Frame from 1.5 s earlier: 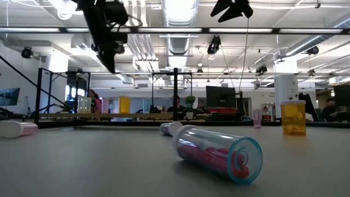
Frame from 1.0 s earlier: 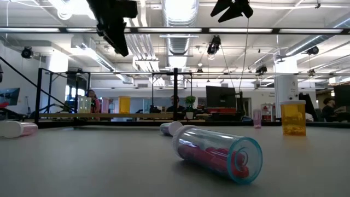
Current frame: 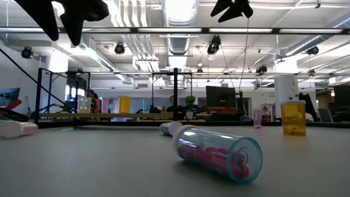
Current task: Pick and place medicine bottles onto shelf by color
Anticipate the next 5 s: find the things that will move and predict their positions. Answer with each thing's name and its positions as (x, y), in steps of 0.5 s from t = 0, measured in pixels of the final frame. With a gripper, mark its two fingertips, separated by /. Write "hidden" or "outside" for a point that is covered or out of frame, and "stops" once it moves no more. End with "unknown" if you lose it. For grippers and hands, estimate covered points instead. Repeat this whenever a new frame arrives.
pink pill bottle with white cap: (20, 129) (20, 129) (20, 129) (20, 129) (25, 129) (61, 112) (114, 84) (135, 66) (126, 71) (113, 86) (100, 99)
robot's left gripper: (75, 46)/(58, 42) (48, 72)/(24, 70) (23, 105)/outside (22, 125)/outside (33, 132)/(11, 136) (43, 132)/(30, 135) (106, 100)/(98, 103) (146, 49)/(149, 49) (124, 65)/(130, 65) (114, 83)/(119, 83) (99, 92)/(104, 91)

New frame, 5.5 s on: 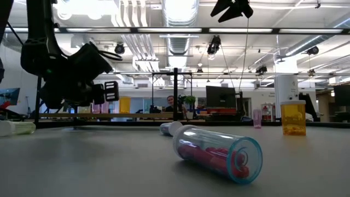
robot's left gripper: (94, 98)/(99, 97) (93, 99)/(99, 99) (98, 101)/(104, 100) (96, 104)/(102, 103) (93, 107)/(101, 107) (95, 103)/(103, 102) (95, 92)/(107, 92) (105, 64)/(115, 66) (100, 73)/(109, 71) (98, 84)/(108, 83) (94, 92)/(105, 92)

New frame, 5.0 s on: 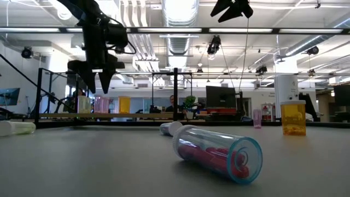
robot's left gripper: (94, 92)/(105, 92) (94, 98)/(102, 99) (97, 98)/(101, 99) (95, 99)/(101, 99) (94, 99)/(100, 100) (95, 99)/(100, 100) (95, 99)/(101, 100) (99, 86)/(107, 87) (113, 53)/(119, 49) (128, 46)/(135, 38) (113, 54)/(139, 33)

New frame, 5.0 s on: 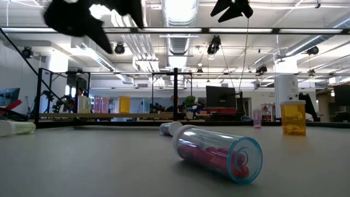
orange pill bottle with white cap: hidden hidden hidden hidden hidden hidden hidden (113, 94) (116, 99) (118, 102) (118, 102)
robot's left gripper: (113, 54)/(139, 33) outside outside outside outside outside/(24, 82) (95, 83)/(109, 82) (108, 89)/(114, 89) (114, 95)/(120, 95) stops

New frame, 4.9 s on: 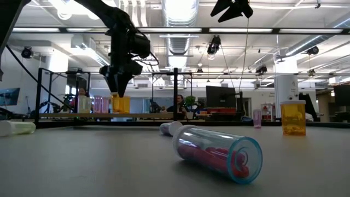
blue bottle with red pills: (171, 129) (171, 129) (171, 129) (171, 129) (171, 129) (171, 129) (171, 129) (171, 129) (171, 129) (176, 128) (186, 106)
robot's left gripper: (114, 96)/(120, 96) (114, 96)/(121, 96) (120, 76)/(128, 75) (114, 50)/(120, 45) (100, 56)/(112, 46) (141, 63)/(150, 51) (181, 70)/(171, 71) (181, 110)/(159, 119) (176, 125)/(159, 133) (170, 128)/(162, 131) (179, 113)/(176, 115)

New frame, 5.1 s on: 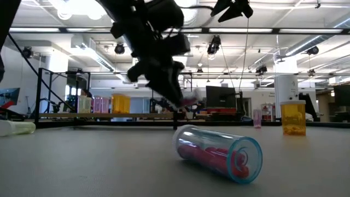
blue bottle with red pills: (188, 100) (166, 55) (144, 75) (134, 96) (139, 109) (140, 109) (140, 109) (140, 109) (140, 109) (140, 109) (142, 102)
robot's left gripper: (180, 104)/(178, 105) (164, 60)/(167, 60) (138, 75)/(141, 75) (129, 94)/(134, 93) (132, 90)/(138, 89) (139, 85)/(144, 85) (139, 91)/(143, 90) (140, 100)/(146, 99) (143, 106)/(149, 106) (142, 109)/(147, 110) (144, 109)/(146, 109)

